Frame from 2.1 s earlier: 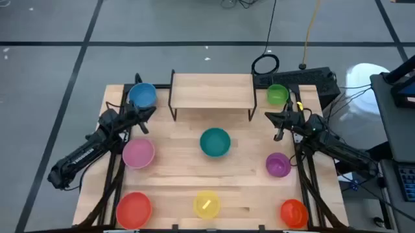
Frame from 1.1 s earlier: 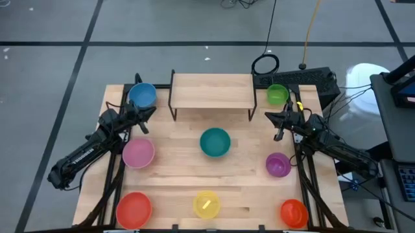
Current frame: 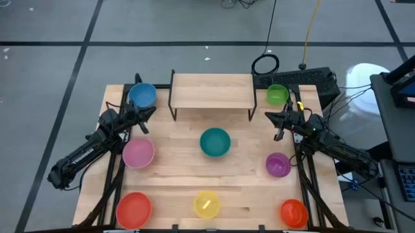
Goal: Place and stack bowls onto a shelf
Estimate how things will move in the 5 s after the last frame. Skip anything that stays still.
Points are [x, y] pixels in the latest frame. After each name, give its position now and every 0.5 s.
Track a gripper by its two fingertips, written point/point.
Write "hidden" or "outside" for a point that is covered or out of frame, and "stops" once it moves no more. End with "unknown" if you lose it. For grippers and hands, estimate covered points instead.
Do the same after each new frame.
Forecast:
robot's right gripper: [264, 114]/[264, 114] [265, 113]/[265, 113] [278, 99]/[278, 99] [281, 96]/[281, 96] [283, 88]/[283, 88] [272, 94]/[275, 89] [251, 114]/[252, 109] [240, 127]/[240, 123] [236, 125]/[236, 121] [232, 126]/[232, 123] [235, 132]/[235, 128]

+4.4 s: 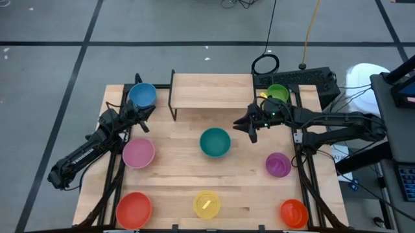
teal bowl: [215, 142] [215, 142] [215, 142] [215, 142] [215, 142] [215, 142] [214, 142] [216, 140] [217, 135] [215, 127] [215, 117]
robot's right gripper: [233, 126]/[233, 123] [234, 129]/[234, 125] [230, 144]/[229, 140] [227, 154]/[225, 150] [227, 152]/[225, 148] [228, 153]/[225, 149] [227, 152]/[225, 148] [224, 150]/[223, 146] [223, 147]/[223, 147] [218, 140]/[218, 140] [216, 134]/[216, 134]

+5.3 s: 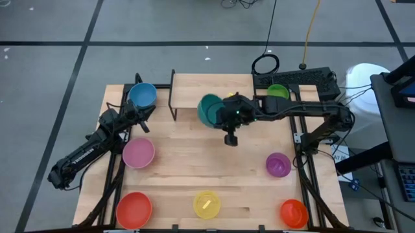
teal bowl: [211, 111] [215, 90] [225, 80] [240, 83] [239, 85] [238, 88] stops
robot's left gripper: [156, 107]/[157, 107] [156, 106]/[157, 107] [156, 106]/[156, 107] [156, 106]/[156, 107] [156, 106]/[156, 107] [156, 106]/[156, 107] [156, 105]/[156, 106] [153, 102]/[154, 103] [147, 98]/[148, 98] [130, 96]/[130, 96] [138, 107]/[140, 110]
robot's right gripper: [214, 125]/[214, 125] [214, 94]/[214, 94] [227, 98]/[227, 98] [235, 96]/[235, 96] [235, 99]/[235, 99] [232, 103]/[233, 101] [229, 101]/[230, 98] [229, 93]/[230, 90] [234, 85]/[235, 81] [244, 82]/[245, 78] [244, 83]/[245, 79]

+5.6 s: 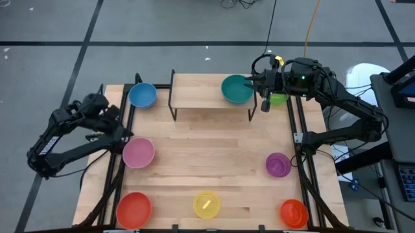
pink bowl: [139, 153] [139, 153] [139, 153] [139, 153] [139, 153] [139, 153] [139, 153] [138, 153] [140, 148] [143, 137] [158, 130]
robot's left gripper: [132, 134]/[134, 135] [131, 135]/[133, 137] [134, 137]/[137, 139] [145, 139]/[150, 141] [149, 147]/[154, 149] [152, 155]/[157, 157] [150, 156]/[155, 159] [149, 159]/[154, 161] [149, 161]/[149, 162] [153, 155]/[153, 155] [164, 118]/[164, 118]

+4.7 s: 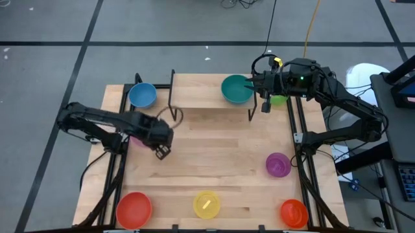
pink bowl: [144, 133] [167, 129] [189, 124] [212, 120] [214, 133] [212, 138] [211, 142] [211, 143] [209, 144] [210, 142] [211, 131]
robot's left gripper: [158, 143]/[159, 143] [170, 106]/[170, 107] [197, 104]/[197, 104] [202, 136]/[202, 136] [201, 146]/[201, 146] [198, 150]/[198, 150] [196, 153]/[196, 153] [196, 152]/[196, 152] [195, 151]/[195, 151] [197, 148]/[195, 150] [210, 133]/[205, 139]
robot's right gripper: [245, 85]/[245, 80] [249, 81]/[250, 77] [253, 79]/[255, 75] [248, 98]/[248, 93] [236, 111]/[235, 107] [229, 122]/[226, 116] [227, 132]/[223, 126] [230, 139]/[225, 134] [225, 141]/[222, 139] [225, 140]/[225, 140] [220, 133]/[220, 133]

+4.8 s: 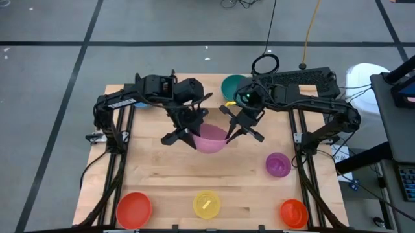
pink bowl: [210, 138] [211, 119] [216, 94] [233, 82] [240, 81] [238, 83] [237, 86] stops
robot's left gripper: [202, 144]/[197, 148] [211, 128]/[207, 135] [206, 105]/[203, 114] [193, 96]/[193, 105] [192, 97]/[192, 105] [192, 97]/[192, 105] [189, 98]/[189, 106] [176, 103]/[178, 110] [170, 123]/[174, 129] [150, 165]/[157, 167] [145, 196]/[152, 196]
robot's right gripper: [224, 139]/[224, 139] [222, 130]/[222, 130] [223, 108]/[223, 108] [234, 96]/[234, 96] [241, 97]/[241, 97] [238, 100]/[238, 100] [235, 97]/[235, 92] [244, 85]/[245, 80] [261, 80]/[262, 74] [267, 79]/[269, 73] [264, 76]/[266, 70]

